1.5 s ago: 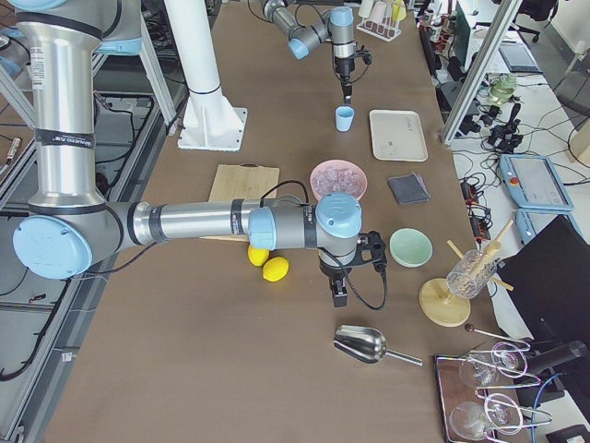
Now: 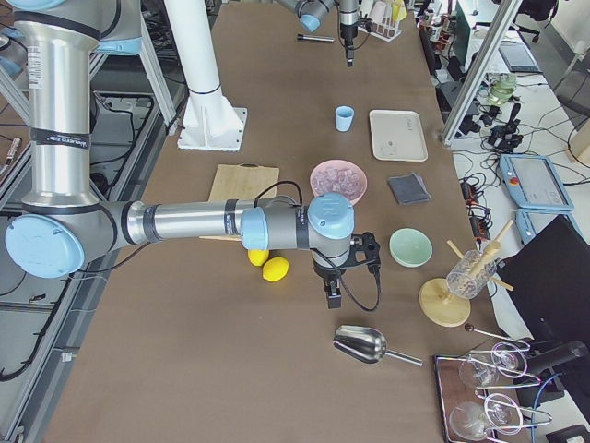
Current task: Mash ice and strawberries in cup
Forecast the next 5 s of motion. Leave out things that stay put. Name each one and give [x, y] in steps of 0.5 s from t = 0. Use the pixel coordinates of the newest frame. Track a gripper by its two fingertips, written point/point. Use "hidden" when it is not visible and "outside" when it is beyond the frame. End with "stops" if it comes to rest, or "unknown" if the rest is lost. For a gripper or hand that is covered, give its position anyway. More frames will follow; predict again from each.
steel muddler with black tip: [315, 38] [315, 38] [315, 38] [315, 38] [315, 38] [315, 38] [321, 38] [327, 39] [337, 42] [353, 49] [369, 56]
robot's left gripper: [346, 58]/[347, 66] [335, 27]/[334, 36] [326, 28]/[324, 36] [323, 30]/[322, 37] [321, 33]/[319, 40] [320, 35]/[318, 42] [318, 39]/[317, 42] [322, 40]/[321, 42] [348, 39]/[347, 41] [374, 30]/[374, 33] [379, 49]/[379, 52]
robot's right gripper: [327, 268]/[332, 301] [325, 267]/[330, 300] [324, 268]/[329, 301] [324, 269]/[328, 302] [322, 271]/[327, 305] [320, 273]/[325, 306] stops

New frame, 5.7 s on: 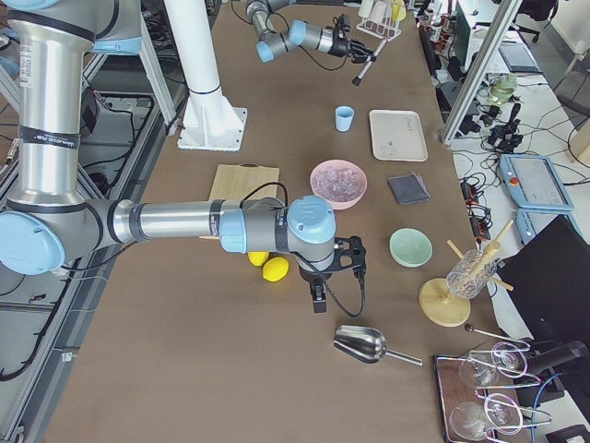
steel muddler with black tip: [371, 62] [364, 73] [357, 84] [355, 89] [353, 93] [355, 92] [357, 91] [357, 93] [358, 88] [362, 71] [362, 57]
robot's left gripper: [374, 56]/[375, 60] [360, 69]/[360, 73] [358, 80]/[359, 84] [358, 82]/[359, 86] [355, 88]/[356, 92] [357, 86]/[358, 90] [362, 83]/[363, 87] [359, 87]/[360, 92] [356, 90]/[357, 95] [364, 76]/[365, 80] [370, 48]/[371, 50]

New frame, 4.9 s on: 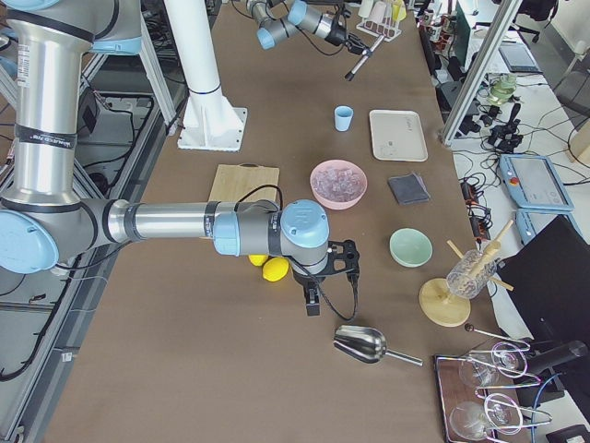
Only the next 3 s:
steel muddler with black tip: [365, 58] [353, 52] [341, 46] [333, 48] [330, 54] stops
robot's left gripper: [370, 54]/[371, 57] [365, 38]/[366, 40] [344, 40]/[344, 43] [335, 48]/[335, 51] [334, 47]/[332, 54] [344, 27]/[344, 35] outside

